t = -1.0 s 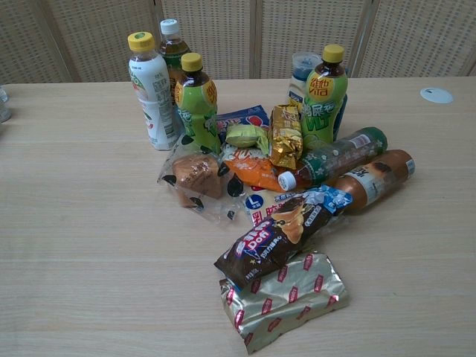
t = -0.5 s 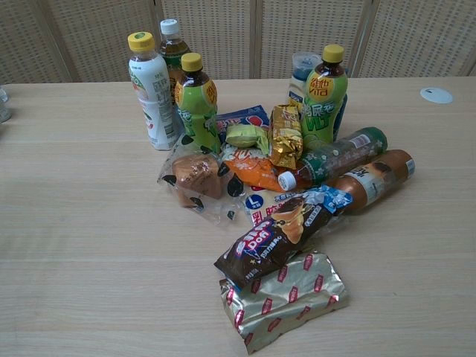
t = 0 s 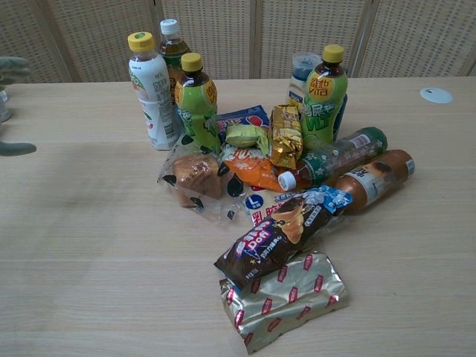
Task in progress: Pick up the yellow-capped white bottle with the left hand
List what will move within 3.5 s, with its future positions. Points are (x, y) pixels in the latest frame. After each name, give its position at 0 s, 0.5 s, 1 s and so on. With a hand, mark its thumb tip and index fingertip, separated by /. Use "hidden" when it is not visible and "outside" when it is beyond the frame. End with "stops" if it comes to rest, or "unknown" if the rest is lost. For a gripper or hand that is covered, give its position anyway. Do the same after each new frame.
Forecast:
yellow-capped white bottle: (153, 94) (153, 94) (153, 94) (153, 94) (154, 93) (154, 88) (140, 67) (118, 24)
left five-fingered robot hand: (36, 148)/(28, 62) (100, 120)/(79, 50) (126, 109)/(97, 47) (156, 106)/(127, 49) (173, 105)/(147, 52) (173, 98)/(150, 53) (159, 76)/(131, 33) outside

